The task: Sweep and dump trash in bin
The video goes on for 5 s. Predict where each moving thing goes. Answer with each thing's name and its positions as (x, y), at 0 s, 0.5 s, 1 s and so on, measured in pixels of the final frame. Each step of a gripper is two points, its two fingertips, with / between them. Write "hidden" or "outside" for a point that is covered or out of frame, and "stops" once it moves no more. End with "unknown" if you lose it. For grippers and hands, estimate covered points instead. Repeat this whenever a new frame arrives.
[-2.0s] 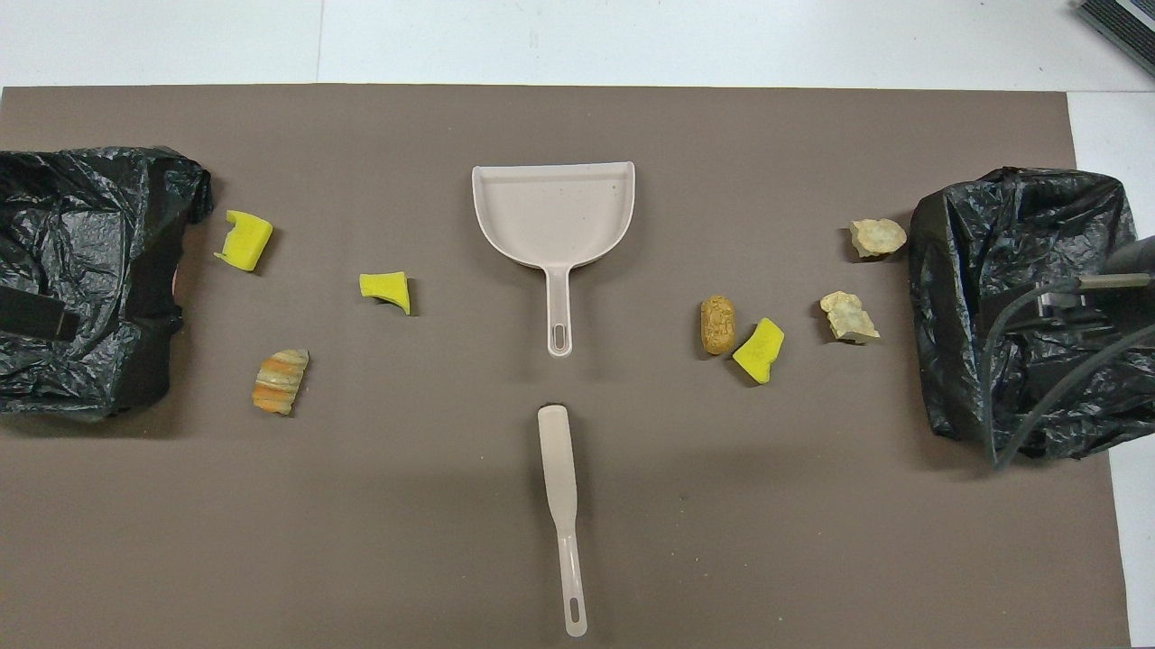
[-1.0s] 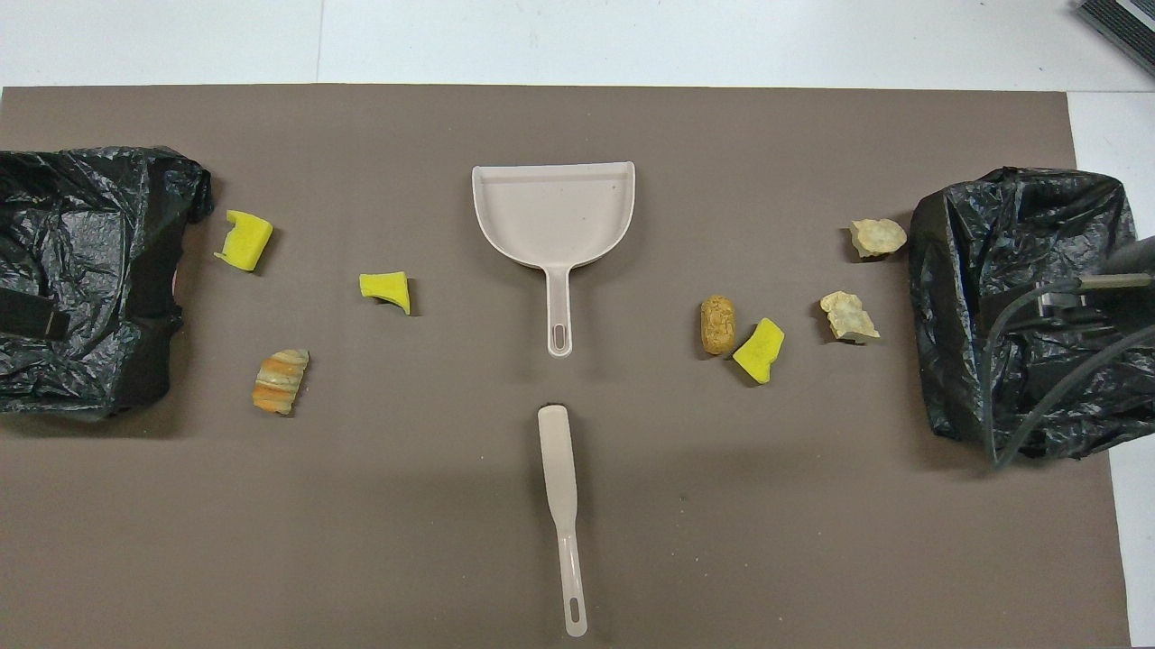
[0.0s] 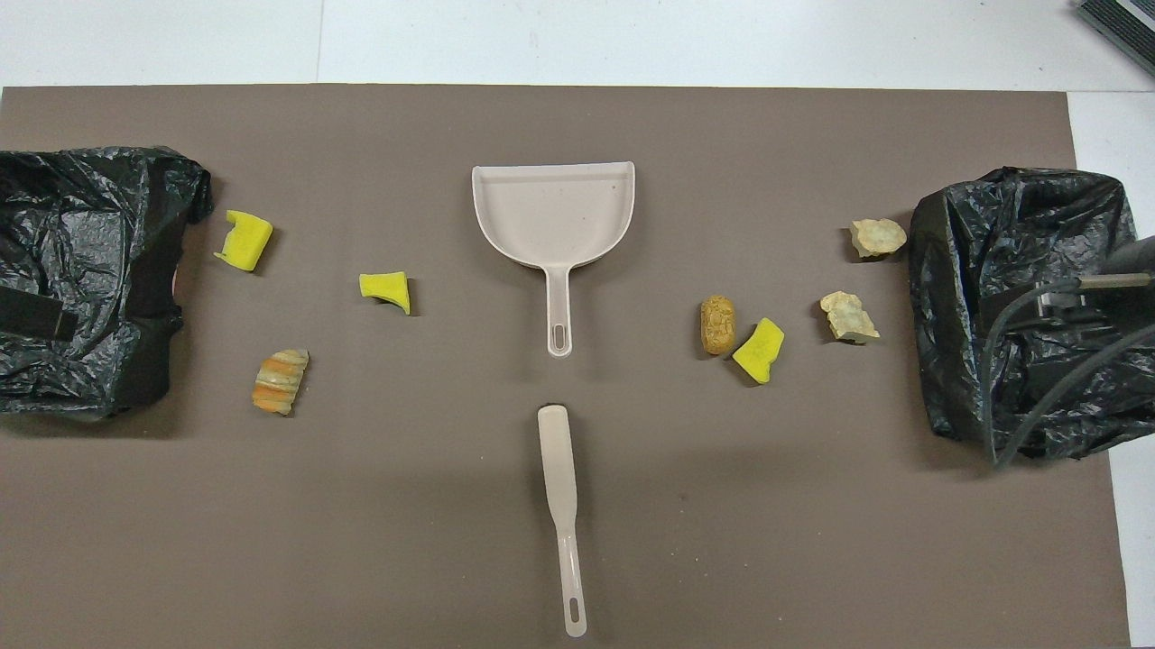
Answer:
robot's left gripper: (58, 325)/outside (71, 326)/outside (93, 330)/outside (266, 376)/(157, 356) (469, 439)/(379, 428) (576, 488)/(502, 485) (592, 536)/(523, 535) (600, 568)/(538, 568) (593, 573)/(537, 573) (588, 573)/(540, 573) (571, 570)/(552, 571)
robot's right gripper: (1082, 326)/(984, 325) (1082, 326)/(984, 325) (1082, 326)/(984, 325) (1082, 326)/(984, 325) (1082, 326)/(984, 325) (1073, 325)/(975, 325) (984, 306)/(893, 310) (865, 299)/(782, 310) (757, 273)/(682, 279) (688, 256)/(618, 252) (595, 282)/(528, 278)

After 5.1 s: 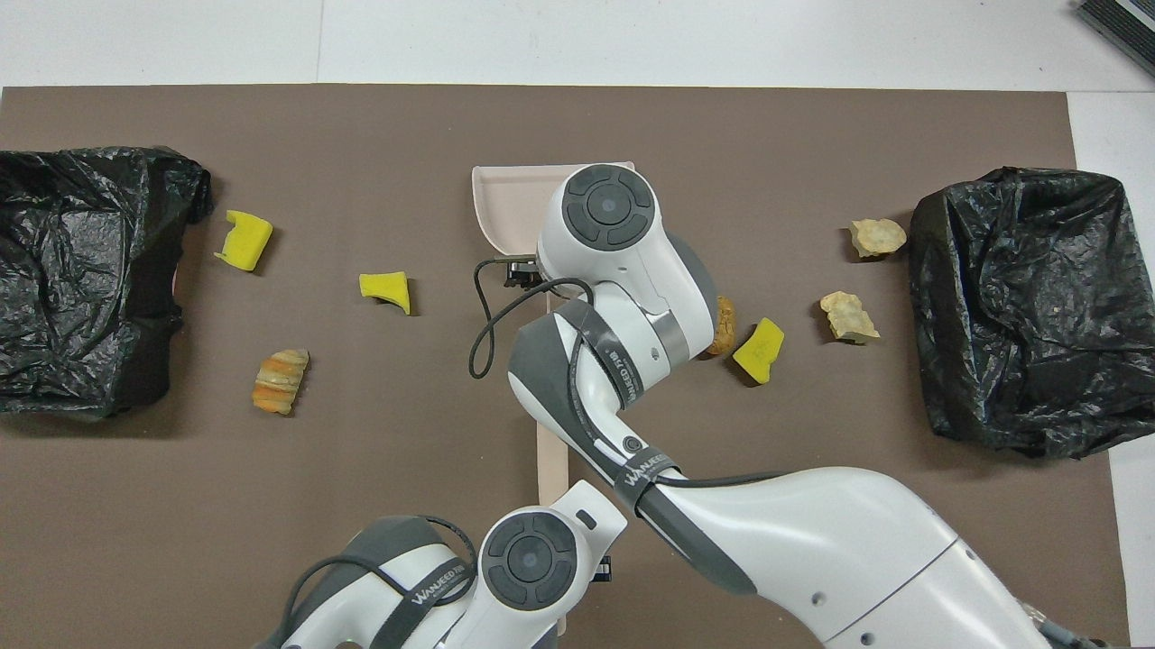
beige dustpan: (554, 234) (554, 234) (554, 234) (554, 235) (558, 240) (569, 252) (596, 294) (595, 314) (584, 318) (575, 321) (574, 321)
beige hand brush: (554, 512) (506, 506) (462, 472) (422, 437) (198, 242) (194, 246) (230, 288) (280, 306) (269, 336) (210, 377) (193, 396)
notched yellow sponge piece: (244, 240) (244, 240) (244, 240) (244, 240) (244, 240) (243, 241) (267, 262) (324, 284) (348, 299) (340, 307) (339, 308)
robot's left gripper: (569, 570)/(550, 571) (521, 570)/(501, 572) (420, 483)/(399, 485) (289, 364)/(267, 365) (202, 298)/(179, 298) (197, 309)/(176, 308) (209, 344)/(189, 340) (291, 363)/(272, 358) (260, 387)/(238, 383) (204, 432)/(181, 433) (201, 461)/(179, 465)
robot's right gripper: (591, 284)/(527, 282) (581, 287)/(542, 288) (576, 314)/(539, 316) (575, 321)/(552, 323) (590, 329)/(568, 335) (653, 323)/(636, 338) (700, 314)/(692, 335) (696, 299)/(696, 322) (682, 301)/(683, 323) stops

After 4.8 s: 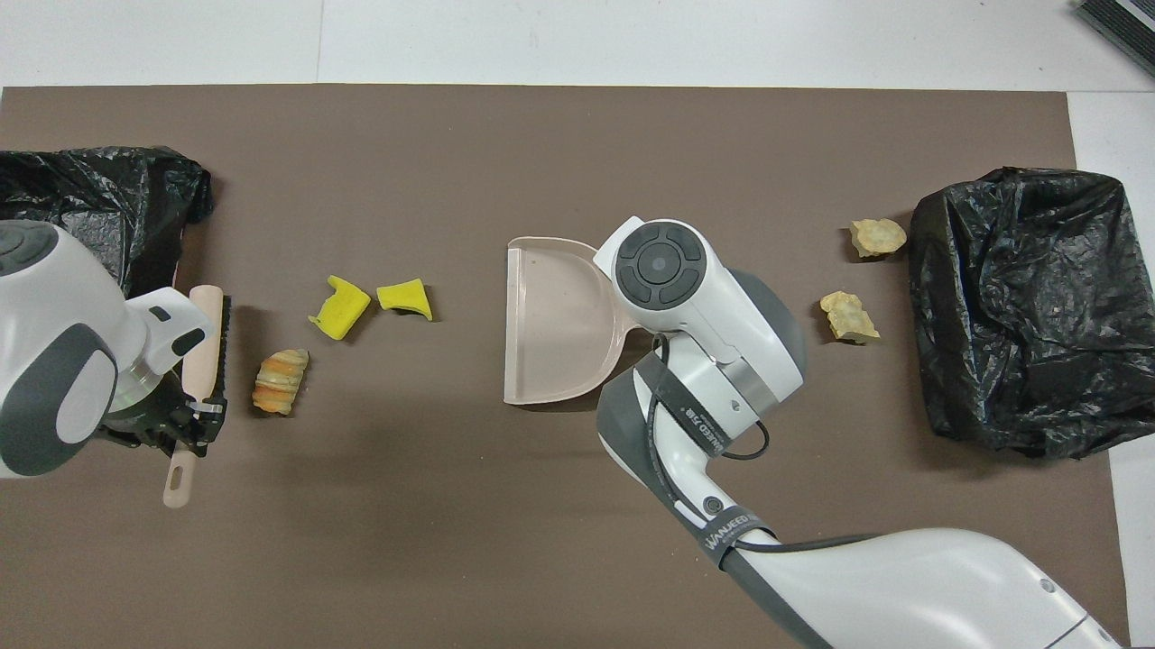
beige dustpan: (574, 321) (574, 321) (574, 321) (574, 321) (573, 321) (569, 322) (560, 326) (561, 324) (563, 321) (604, 297) (679, 265)
beige hand brush: (197, 389) (188, 405) (184, 413) (246, 389) (304, 369) (367, 369) (461, 394) (469, 406) (466, 417) (484, 476) (536, 534)
notched yellow sponge piece: (339, 308) (339, 308) (339, 308) (345, 303) (359, 295) (414, 297) (513, 322) (530, 322) (537, 319) (579, 296) (651, 264)
yellow sponge wedge: (406, 297) (406, 297) (406, 297) (406, 297) (413, 298) (458, 308) (556, 334) (573, 336) (580, 335) (624, 314) (699, 288)
striped bread piece: (280, 380) (280, 380) (280, 380) (307, 366) (342, 354) (405, 355) (496, 376) (520, 381) (536, 384) (579, 363) (648, 336)
robot's left gripper: (198, 453)/(176, 456) (202, 460)/(180, 465) (202, 465)/(180, 470) (256, 453)/(235, 459) (315, 416)/(295, 419) (362, 418)/(343, 419) (467, 451)/(449, 450) (514, 443)/(495, 445) (492, 468)/(472, 473) (503, 523)/(482, 528) (565, 602)/(545, 605)
robot's right gripper: (680, 303)/(681, 325) (680, 303)/(681, 325) (680, 303)/(680, 325) (679, 304)/(680, 326) (679, 304)/(680, 326) (676, 308)/(676, 330) (666, 310)/(666, 332) (666, 310)/(666, 332) (669, 308)/(669, 330) (718, 288)/(717, 311) (816, 253)/(816, 277)

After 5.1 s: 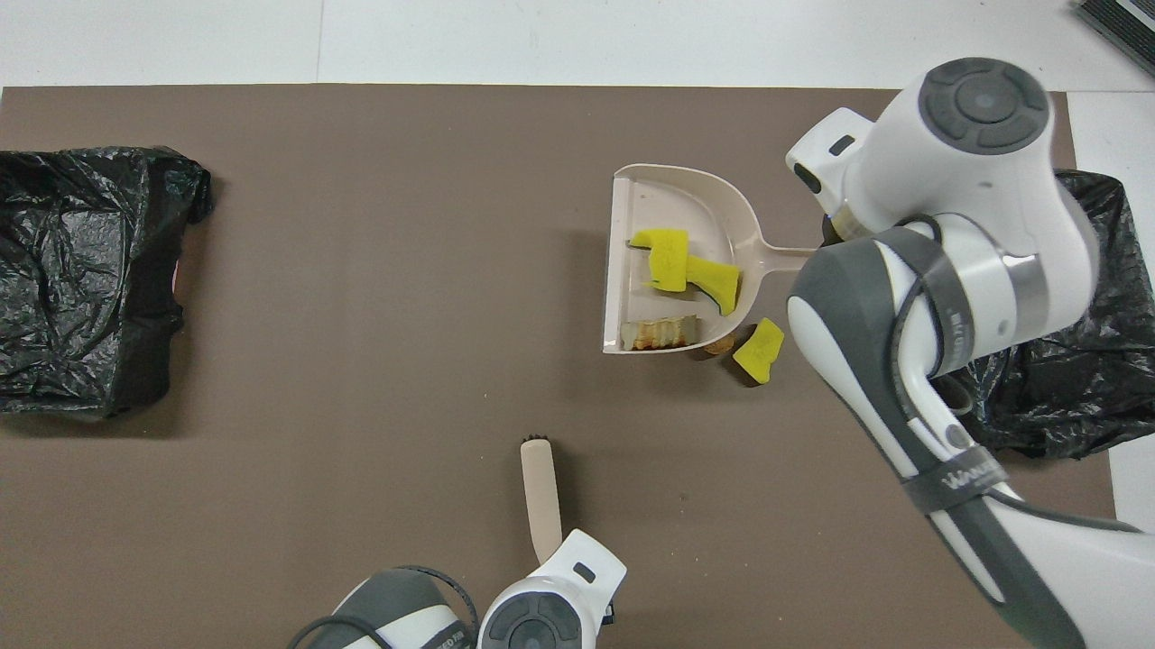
beige dustpan: (693, 260) (819, 226) (961, 236) (1108, 263) (1140, 293) (1146, 295) (1150, 301) (1150, 306) (1135, 306) (1074, 300) (1021, 284)
notched yellow sponge piece: (664, 258) (783, 228) (925, 236) (1079, 262) (1097, 295) (1098, 301) (1073, 310) (1060, 313) (1061, 297) hidden hidden
yellow sponge wedge: (713, 283) (837, 255) (979, 263) (1126, 278) (1148, 307) (1147, 315) (1111, 350) (1077, 367) (1086, 366) hidden (1090, 366)
striped bread piece: (661, 332) (776, 307) (918, 319) (1077, 343) (1111, 371) (1091, 384) (1065, 398) stops
robot's left gripper: (568, 611)/(548, 614) (563, 622)/(544, 625) (566, 597)/(523, 600) (578, 480)/(507, 480) (532, 323)/(455, 319) (348, 257)/(250, 245) (201, 348)/(87, 333) (176, 364)/(63, 351) (149, 325)/(36, 317) (143, 307)/(30, 299) (141, 307)/(26, 298)
robot's right gripper: (835, 249)/(835, 273) (968, 223)/(967, 250) outside outside outside outside outside outside outside outside (1132, 385)/(1108, 403)

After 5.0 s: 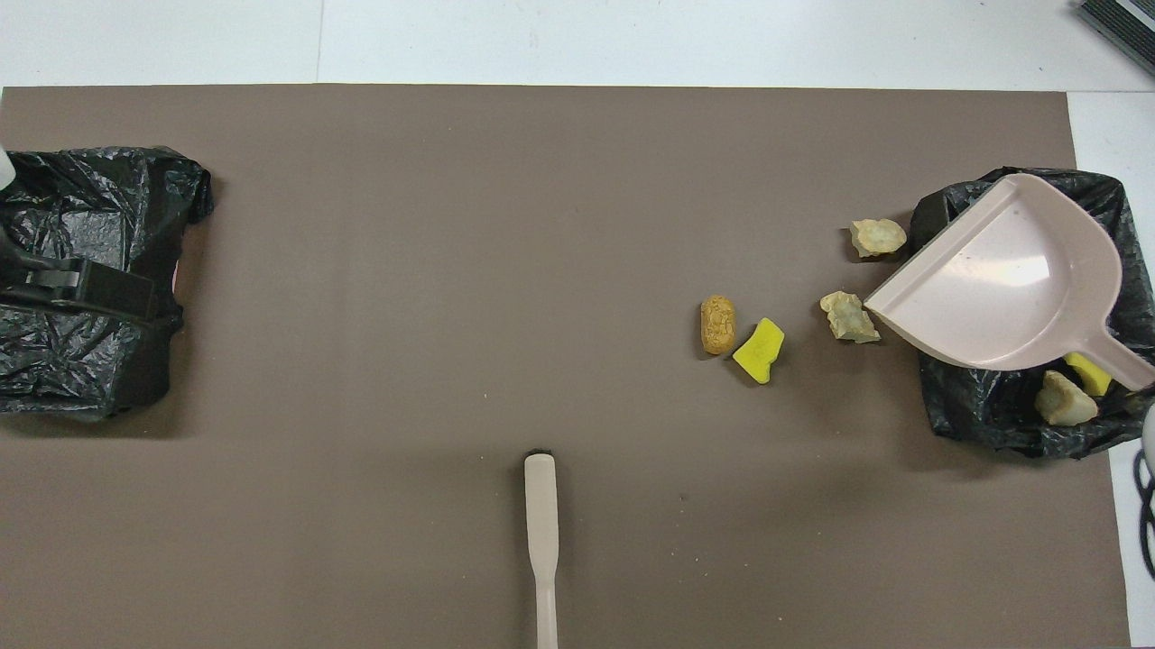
beige dustpan: (1020, 283) (867, 287) (779, 287) (632, 280) (544, 274) stops
robot's left gripper: (141, 307)/(26, 298) (142, 307)/(26, 298) (142, 307)/(27, 298) (141, 307)/(26, 298) (141, 307)/(25, 298) (140, 301)/(25, 292) (148, 276)/(33, 267) (227, 227)/(126, 214) (354, 214)/(264, 199) (491, 278)/(413, 271) (547, 318)/(478, 318)
robot's right gripper: (1127, 386)/(1103, 404) (956, 400)/(930, 411) (771, 392)/(747, 399) (634, 388)/(610, 391) (552, 370)/(530, 371) (562, 374)/(502, 375) (564, 414)/(493, 415) (560, 495)/(489, 497) (550, 602)/(478, 602) (563, 614)/(502, 607) (548, 602)/(529, 599)

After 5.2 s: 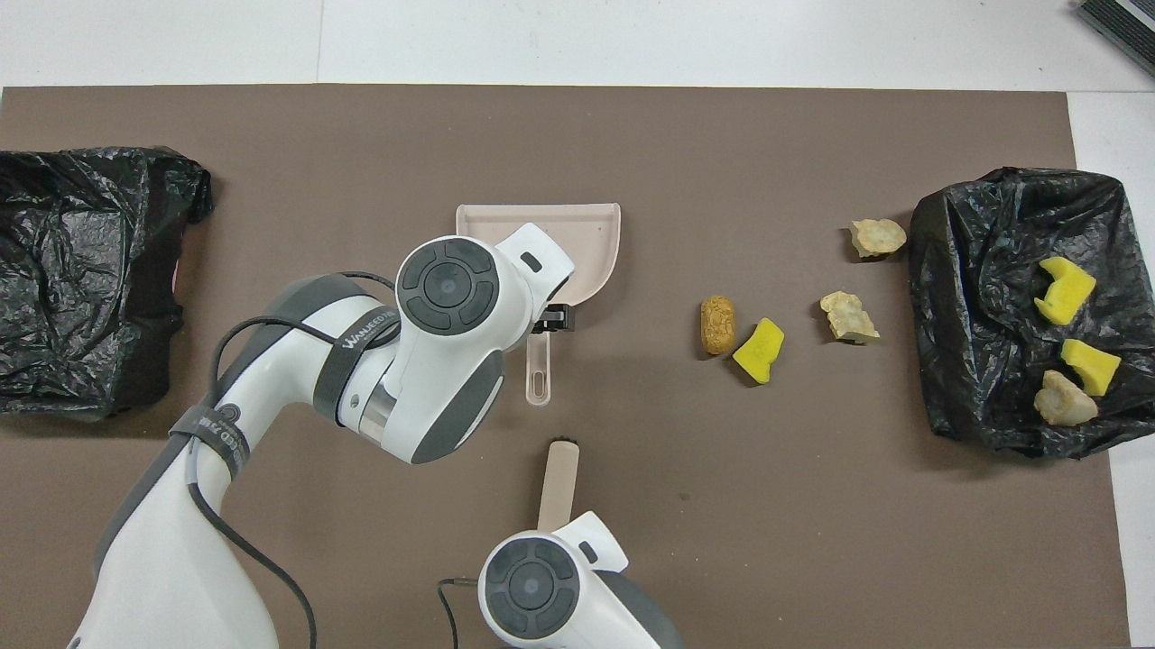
beige dustpan: (538, 274) (538, 274) (538, 274) (536, 262) (525, 271) (518, 318) (518, 337) (522, 343) (533, 364) (536, 375) (536, 377)
beige hand brush: (550, 546) (595, 518) (799, 392) (901, 299) (888, 291) (803, 322) (778, 320) (836, 287) (915, 266) (869, 295) (790, 328)
yellow sponge wedge: (758, 350) (758, 350) (758, 350) (758, 350) (758, 350) (758, 350) hidden (742, 371) stops
robot's left gripper: (550, 321)/(481, 321) (554, 323)/(486, 325) (572, 339)/(507, 339) (542, 332)/(520, 331) (497, 343)/(476, 332) (447, 360)/(437, 339) (444, 367)/(438, 344) (453, 385)/(448, 362) (456, 401)/(450, 378) stops
robot's right gripper: (565, 584)/(546, 580) (669, 516)/(649, 511) (809, 432)/(788, 431) (927, 334)/(906, 339) (929, 309)/(910, 316) (812, 352)/(795, 359) (816, 339)/(797, 345) (950, 291)/(929, 296) (927, 294)/(907, 299) (885, 320)/(867, 324) (811, 357)/(793, 362)

